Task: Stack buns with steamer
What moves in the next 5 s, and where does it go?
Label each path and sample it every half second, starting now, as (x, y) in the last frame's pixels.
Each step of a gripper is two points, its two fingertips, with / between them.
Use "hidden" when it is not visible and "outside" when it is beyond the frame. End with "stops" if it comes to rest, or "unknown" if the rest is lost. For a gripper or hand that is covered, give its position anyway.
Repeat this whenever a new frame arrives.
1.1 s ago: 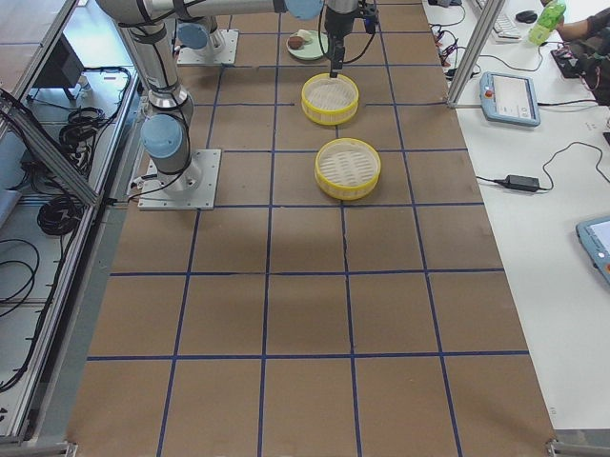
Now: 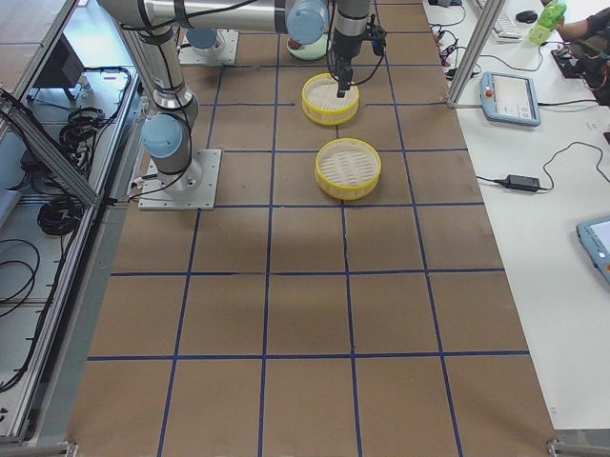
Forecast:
yellow steamer basket: (348, 169) (348, 169) (348, 169) (348, 169) (348, 167) (349, 165) (351, 154) (356, 135) (360, 116) (350, 96) (342, 86)
white bun: hidden (304, 36) (305, 36) (307, 35) (314, 46) (321, 57) hidden hidden hidden hidden hidden
right gripper: (341, 97)/(342, 91) (350, 154)/(354, 148) (353, 175)/(356, 169) (355, 192)/(357, 186) (355, 190)/(357, 186) (355, 188)/(357, 185) (355, 177)/(357, 174) (357, 157)/(359, 154) (359, 138)/(360, 134) (345, 115)/(347, 111) (335, 102)/(336, 99)
left gripper: outside (305, 36)/(308, 31) (307, 35)/(309, 31) (309, 34)/(311, 30) (316, 45)/(317, 40) (323, 56)/(324, 51) (326, 61)/(327, 56) (326, 61)/(327, 56) (326, 61)/(328, 56) outside outside

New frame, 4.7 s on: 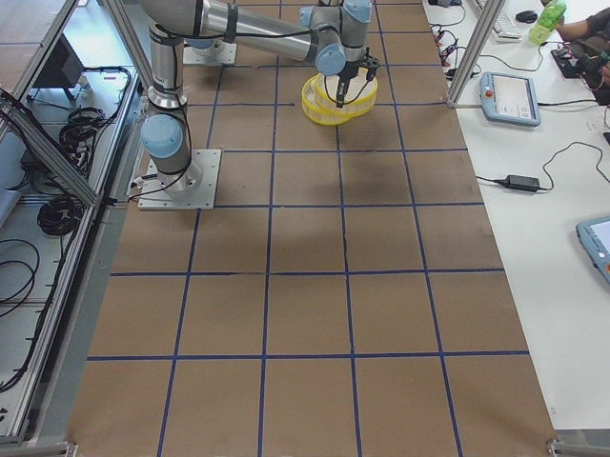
yellow steamer basket: (346, 89) (340, 84) (336, 83) (333, 85) stops
brown bun: hidden hidden hidden hidden hidden hidden (333, 55) (336, 82) (337, 92) stops
right gripper: (339, 108)/(341, 104) (332, 100)/(334, 97) (328, 98)/(329, 95) (325, 100)/(327, 96) (324, 100)/(326, 96) (332, 92)/(334, 87) (336, 83)/(337, 78) (328, 73)/(329, 68) (323, 69)/(324, 63) stops

